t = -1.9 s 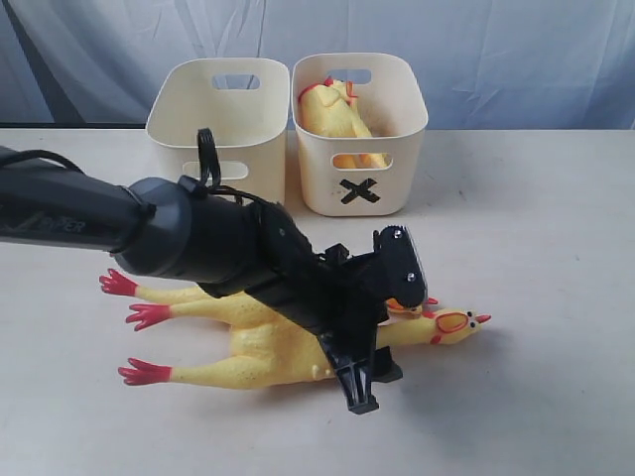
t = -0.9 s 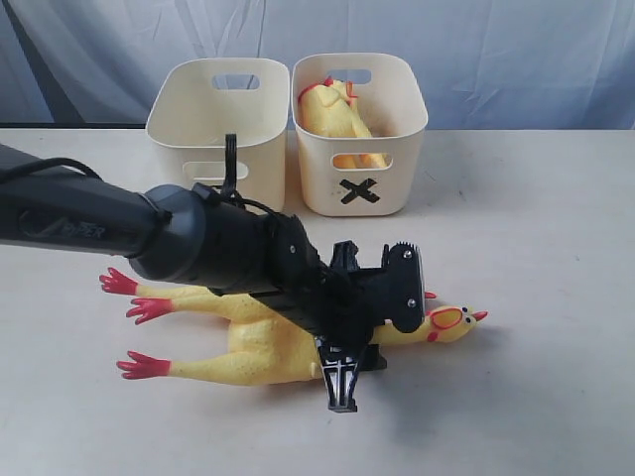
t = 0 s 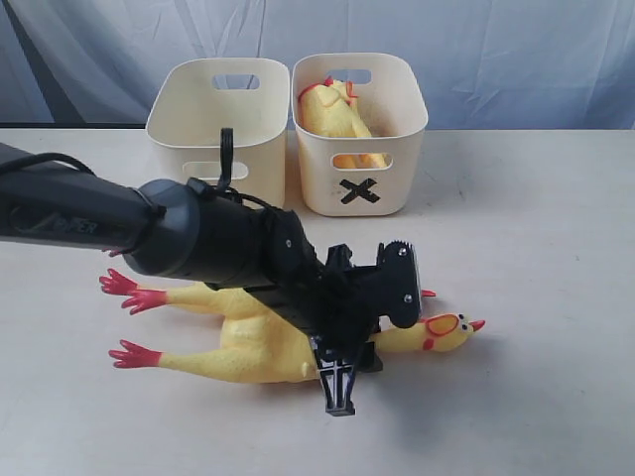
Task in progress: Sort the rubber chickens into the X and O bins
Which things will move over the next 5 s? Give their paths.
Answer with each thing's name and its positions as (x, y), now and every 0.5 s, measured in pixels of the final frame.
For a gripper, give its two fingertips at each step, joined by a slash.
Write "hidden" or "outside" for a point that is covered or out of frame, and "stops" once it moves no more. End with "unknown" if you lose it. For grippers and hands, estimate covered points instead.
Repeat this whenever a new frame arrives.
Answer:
yellow rubber chicken: (280, 342) (278, 342) (293, 263) (218, 126) (117, 31) (3, 5) (10, 15) (16, 30) (30, 37) (53, 37) (92, 35)
robot's left gripper: (379, 340)/(380, 377) (383, 340)/(383, 373) (404, 240)/(410, 275) (394, 56)/(413, 91) outside outside outside outside outside outside outside

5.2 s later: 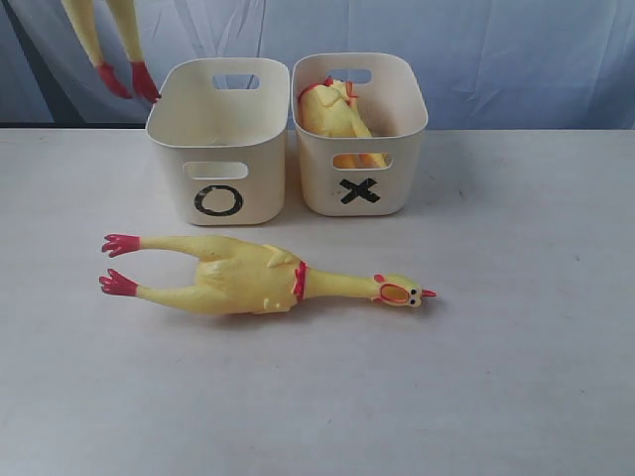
yellow rubber chicken: (111, 35) (161, 26) (180, 25) (200, 49) (231, 91) (246, 112) stops
robot's left gripper: outside outside outside outside outside outside outside (260, 28)/(260, 28) (293, 110)/(294, 110) (355, 183)/(355, 184) (343, 206)/(358, 244)

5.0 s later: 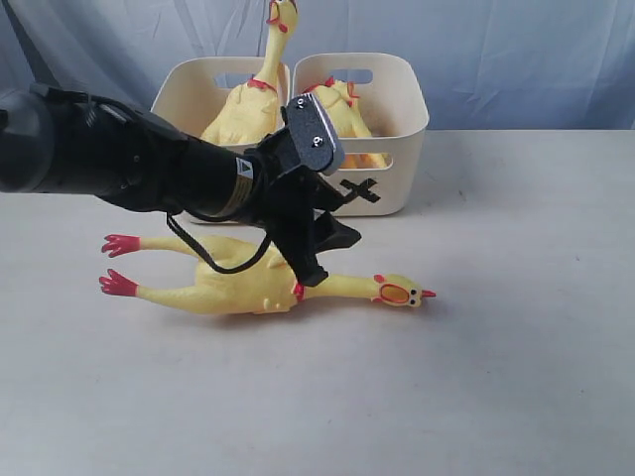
robot's left gripper: (343, 206)/(358, 244) (365, 230)/(378, 271) (374, 229)/(389, 271) (346, 193)/(366, 221) (339, 260)/(346, 288) (367, 250)/(371, 273) (340, 247)/(346, 293) (334, 251)/(340, 298) (337, 268)/(337, 315) (337, 279)/(337, 306) (338, 273)/(340, 294)

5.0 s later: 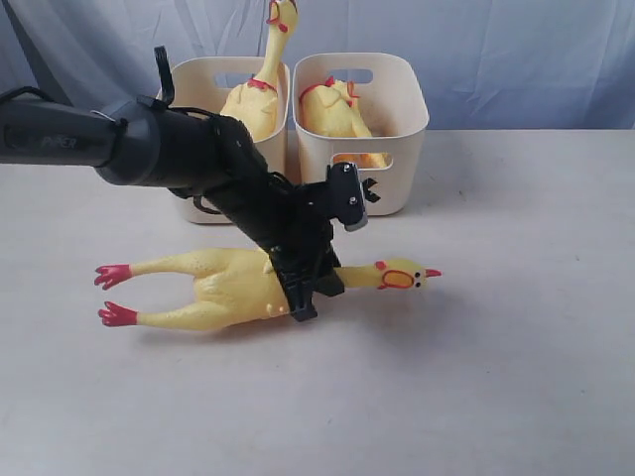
yellow rubber chicken: (254, 286) (260, 256) (192, 191) (74, 83) (54, 49) (61, 35) (77, 25) (124, 25) (171, 25) (194, 39) (211, 58)
robot's left gripper: (338, 273)/(340, 294) (346, 230)/(350, 249) (293, 157)/(302, 175) outside outside outside outside outside outside outside outside

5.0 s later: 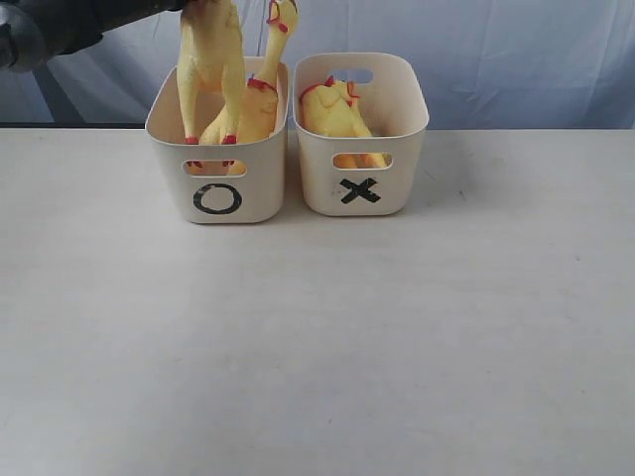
yellow rubber chicken: (211, 58) (209, 74) (205, 89) (215, 93) stops
robot's left gripper: outside outside (215, 12)/(227, 10) (208, 20)/(238, 16) (167, 10)/(190, 6) (114, 30)/(114, 30) (54, 47)/(54, 47) outside outside outside outside

